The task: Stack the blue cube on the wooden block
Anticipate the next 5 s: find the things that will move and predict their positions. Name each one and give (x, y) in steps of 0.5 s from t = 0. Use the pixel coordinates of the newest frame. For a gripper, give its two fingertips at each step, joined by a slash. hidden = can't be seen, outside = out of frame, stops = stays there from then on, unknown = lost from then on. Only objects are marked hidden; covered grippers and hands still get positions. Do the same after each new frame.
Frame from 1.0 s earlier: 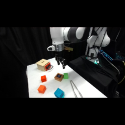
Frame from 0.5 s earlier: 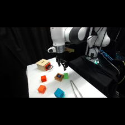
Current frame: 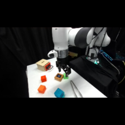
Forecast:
blue cube: (59, 93) (59, 93) (59, 93) (59, 93) (59, 93) (59, 93) (59, 93) (56, 87) (56, 79) (57, 72) (58, 71)
gripper: (60, 72)/(67, 77) (57, 78)/(64, 85) (56, 83)/(64, 90) (57, 87)/(65, 94) (58, 90)/(65, 97) (58, 92)/(63, 96) (58, 92)/(62, 96) (56, 86)/(60, 90) (55, 76)/(57, 79) (57, 71)/(59, 73) (58, 70)/(60, 72)

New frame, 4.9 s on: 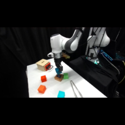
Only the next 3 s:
blue cube: (58, 71) (59, 72) (58, 74) stops
gripper: (58, 70)/(60, 72) (59, 71)/(60, 73) (59, 73)/(60, 75) (58, 73)/(59, 76) (57, 72)/(59, 76) (56, 70)/(58, 74) (55, 66)/(58, 71)

